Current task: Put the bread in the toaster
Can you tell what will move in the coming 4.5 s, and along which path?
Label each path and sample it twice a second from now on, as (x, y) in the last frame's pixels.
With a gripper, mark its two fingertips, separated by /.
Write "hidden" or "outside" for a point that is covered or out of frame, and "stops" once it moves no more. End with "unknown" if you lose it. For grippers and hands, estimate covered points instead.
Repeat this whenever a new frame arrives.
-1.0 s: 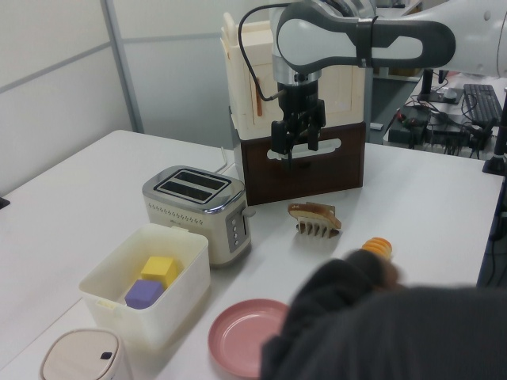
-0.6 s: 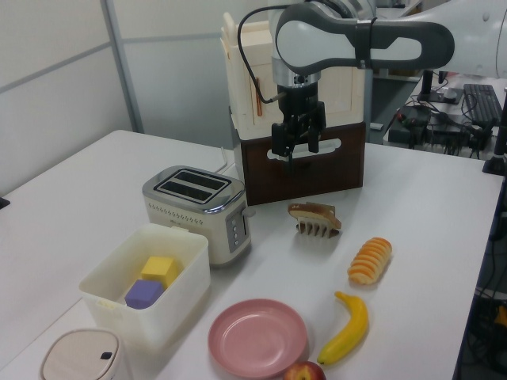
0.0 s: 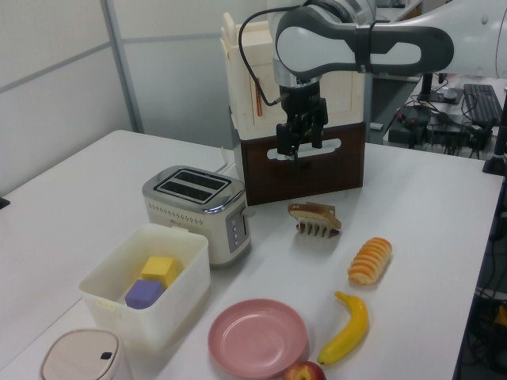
slice of bread: (314, 219) (314, 219) (314, 219) (315, 218) (309, 205) (286, 172) (248, 147) (212, 154) (192, 175) (189, 180)
gripper: (317, 148)/(295, 167) (315, 151)/(299, 174) (314, 171)/(302, 197) (313, 192)/(306, 212) (313, 201)/(311, 204) (295, 157)/(293, 160) (253, 132)/(249, 134) (218, 141)/(214, 142) (202, 171)/(197, 172) (213, 166)/(188, 175)

